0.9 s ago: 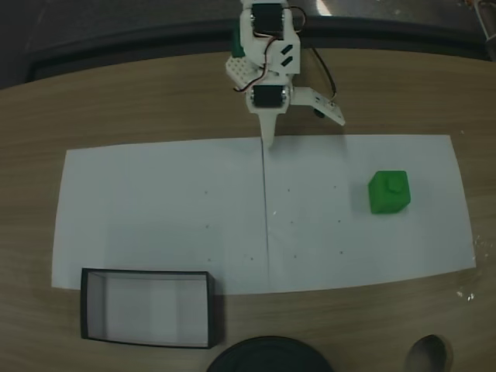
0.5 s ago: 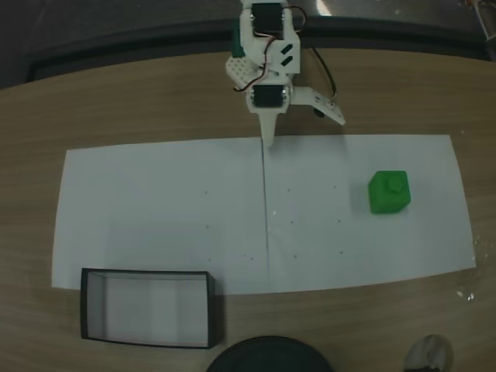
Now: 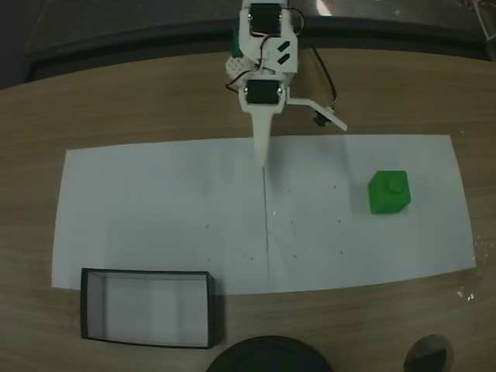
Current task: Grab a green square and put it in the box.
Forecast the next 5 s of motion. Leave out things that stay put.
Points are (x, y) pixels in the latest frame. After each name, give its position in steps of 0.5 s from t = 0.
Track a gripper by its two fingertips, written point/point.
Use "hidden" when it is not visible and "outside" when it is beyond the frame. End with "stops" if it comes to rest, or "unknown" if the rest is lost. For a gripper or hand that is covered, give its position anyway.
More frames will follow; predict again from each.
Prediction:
green block: (389, 192) (389, 192) (389, 192) (389, 192) (389, 192) (387, 190) (323, 210) (219, 244) (116, 272) (123, 294) (137, 301)
white robot gripper: (262, 166)/(263, 153) (346, 141)/(313, 133) (382, 170)/(338, 147) (407, 205)/(356, 166) (419, 209)/(368, 170) (413, 205)/(373, 173) (340, 225)/(319, 198) (227, 264)/(229, 239) (110, 291)/(126, 267) (115, 312)/(131, 286) (116, 303)/(138, 281)

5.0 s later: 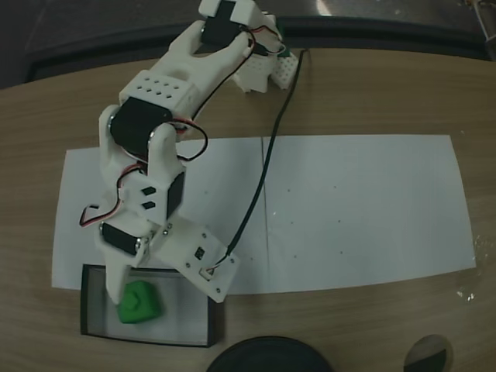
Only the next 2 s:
white robot gripper: (116, 303)/(138, 281) outside outside outside (281, 155)/(280, 145)

